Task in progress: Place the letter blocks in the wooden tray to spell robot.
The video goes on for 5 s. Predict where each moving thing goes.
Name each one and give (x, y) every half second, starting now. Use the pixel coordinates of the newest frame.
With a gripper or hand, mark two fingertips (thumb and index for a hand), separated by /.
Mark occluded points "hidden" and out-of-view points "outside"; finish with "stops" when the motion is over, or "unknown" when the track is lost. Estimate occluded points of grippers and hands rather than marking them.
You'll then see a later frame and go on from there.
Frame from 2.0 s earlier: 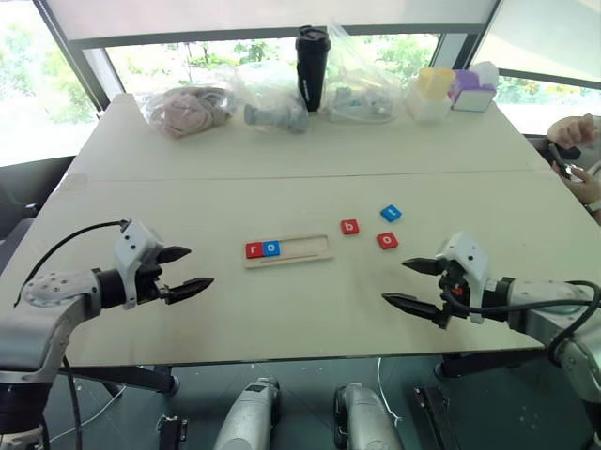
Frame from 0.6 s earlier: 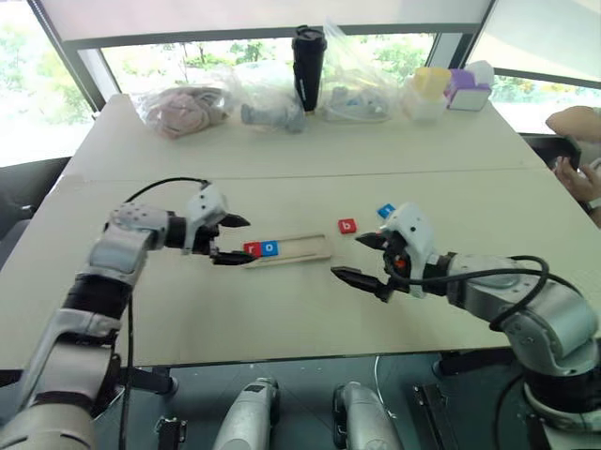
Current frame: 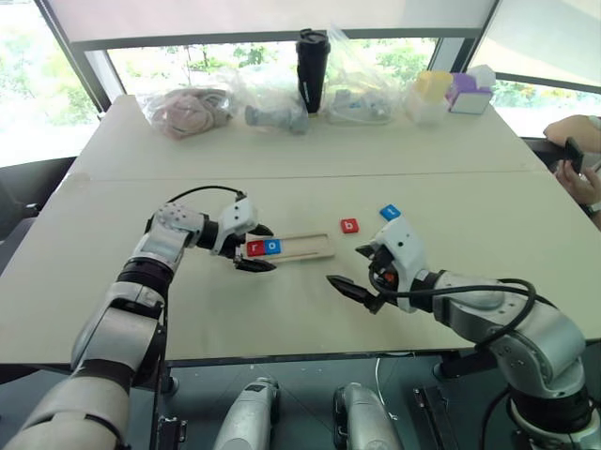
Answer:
red letter b block: (349, 226) (349, 226) (349, 226) (350, 226) (348, 225) (343, 225) (349, 237) (355, 253) (362, 268) stops
left gripper: (274, 234)/(277, 267) (273, 237)/(276, 266) (275, 230)/(277, 260) (277, 230)/(277, 263) (264, 200)/(262, 234) (231, 217)/(245, 256) (232, 220)/(250, 260) (242, 230)/(260, 271) (252, 240)/(270, 281) (247, 244)/(265, 283) (242, 248)/(253, 291)
right gripper: (355, 249)/(326, 277) (364, 244)/(334, 270) (384, 241)/(352, 265) (386, 245)/(354, 267) (380, 233)/(349, 247) (357, 216)/(328, 217) (360, 229)/(336, 230) (366, 246)/(345, 246) (372, 262)/(353, 262) (380, 249)/(355, 254) (387, 254)/(370, 284)
human hand on the right: (586, 172)/(567, 162) (587, 172)/(567, 163) (585, 172)/(566, 162) (586, 172)/(568, 163) (584, 171)/(565, 161) (576, 165)/(557, 156) (574, 164)/(557, 156) (571, 163)/(555, 155) stops

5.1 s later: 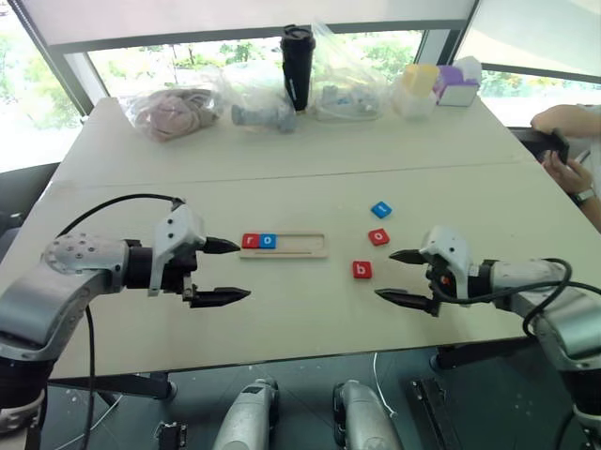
red letter b block: (362, 270) (363, 270) (355, 264) (318, 236) (290, 233) (280, 241) (278, 240) (273, 242) stops
left gripper: (240, 248)/(251, 292) (236, 252)/(248, 296) (229, 253)/(243, 296) (207, 240)/(224, 280) (195, 236)/(215, 274) (198, 240)/(218, 277) (201, 240)/(222, 277) (205, 239)/(226, 276) stops
right gripper: (389, 256)/(374, 292) (374, 257)/(366, 291) (359, 250)/(355, 279) (323, 225)/(320, 247) (296, 224)/(292, 242) (285, 231)/(282, 249) (284, 229)/(280, 250) (280, 223)/(276, 253) (280, 208)/(274, 242) (277, 216)/(270, 249) (274, 210)/(268, 245)
human hand on the right: (568, 160)/(554, 152) (571, 161)/(557, 153) (572, 161)/(557, 153) (571, 162)/(558, 154) (567, 161)/(554, 153) (565, 160)/(552, 151) (562, 158)/(549, 150) (557, 156)/(544, 147) stops

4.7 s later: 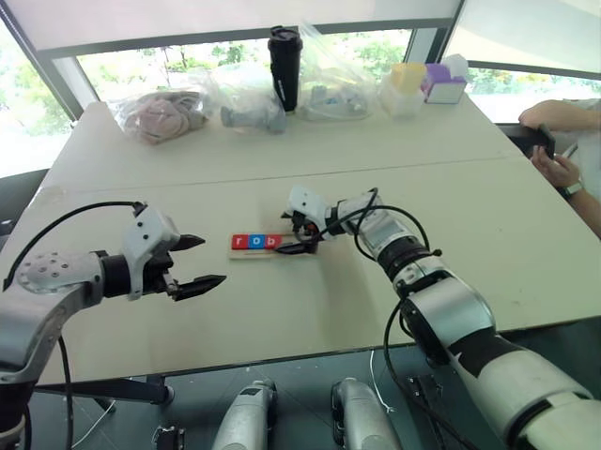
wooden tray: (272, 246) (274, 245) (281, 244) stops
red letter r block: (239, 242) (240, 241) (248, 240) stops
blue letter o block: (256, 242) (257, 241) (265, 239) stops
red letter b block: (272, 242) (273, 241) (281, 239) stops
red letter o block: hidden (369, 236) (377, 236) (377, 236) (377, 235) (374, 248) (371, 261) (372, 270) (374, 271) (373, 269) (339, 253)
left gripper: (206, 241)/(226, 278) (208, 240)/(228, 277) (246, 217)/(268, 256) (280, 231)/(300, 267) (272, 238)/(294, 273) (274, 241)/(293, 277) (276, 243)/(292, 281) (273, 248)/(287, 288) (263, 249)/(274, 292) (259, 251)/(269, 296) (234, 241)/(247, 283)
right gripper: (280, 217)/(273, 249) (269, 206)/(265, 243) (389, 188)/(355, 197) (383, 232)/(357, 238) (381, 232)/(364, 234) (388, 231)/(365, 236) (395, 230)/(367, 237) (397, 224)/(366, 249) (381, 249)/(362, 280) (375, 261)/(364, 284) (342, 244)/(335, 261)
human hand on the right: (555, 156)/(542, 147) (558, 156)/(544, 147) (568, 162)/(555, 153) (571, 164)/(554, 155) (570, 164)/(553, 156) (570, 163)/(555, 154) (571, 163)/(556, 153) (576, 165)/(562, 154) (580, 168)/(567, 157) (580, 168)/(567, 157) (574, 165)/(561, 155)

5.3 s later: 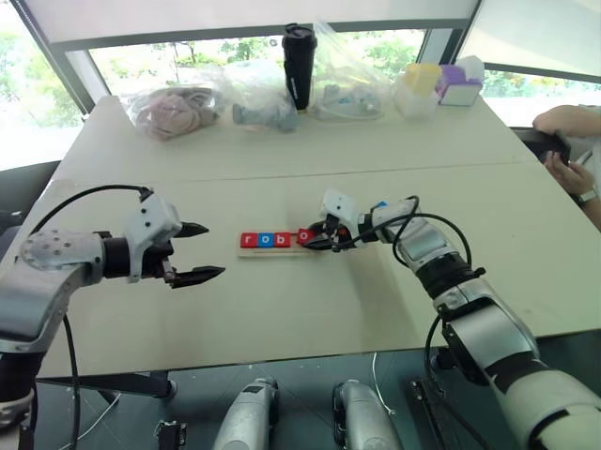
red letter o block: (305, 237) (302, 237) (300, 239) (298, 240) (293, 239) stops
blue letter t block: (381, 209) hidden hidden hidden hidden hidden (378, 210) (379, 209) (375, 217) (370, 231) (368, 245)
left gripper: (209, 230)/(225, 269) (211, 233)/(228, 271) (210, 232)/(228, 270) (208, 232)/(228, 269) (210, 232)/(231, 269) (212, 232)/(233, 268) (213, 229)/(234, 265) (236, 230)/(254, 271) (247, 230)/(263, 272) (251, 225)/(267, 266) (258, 227)/(273, 268)
right gripper: (309, 227)/(303, 245) (308, 217)/(303, 239) (310, 205)/(305, 234) (313, 193)/(307, 229) (313, 204)/(306, 239) (309, 202)/(301, 236) (339, 172)/(326, 206) (391, 182)/(365, 202) (389, 206)/(366, 221) (382, 226)/(361, 232) (378, 242)/(357, 243)

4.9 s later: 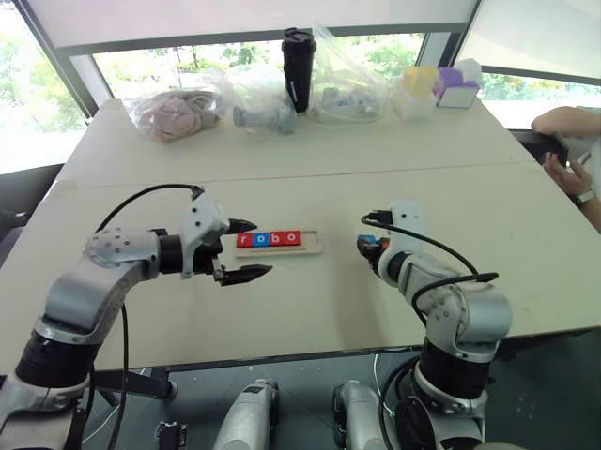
blue letter t block: (367, 242) (370, 258) (371, 262) (373, 262) (360, 257) (336, 249) (313, 241) (308, 238) stops
left gripper: (258, 227)/(273, 267) (258, 228)/(273, 269) (265, 231)/(277, 274) (279, 243)/(288, 288) (271, 244)/(280, 287) (251, 240)/(263, 282) (231, 237)/(247, 276) (228, 236)/(245, 274) (228, 237)/(247, 275) (228, 236)/(246, 274) (235, 232)/(253, 270)
right gripper: (377, 241)/(358, 242) (382, 244)/(355, 248) (391, 250)/(372, 276) (387, 248)/(371, 279) (367, 247)/(358, 268) (342, 239)/(337, 259) (318, 231)/(315, 249) (311, 226)/(308, 250) (309, 222)/(306, 255) (330, 194)/(324, 229) (322, 201)/(316, 234)

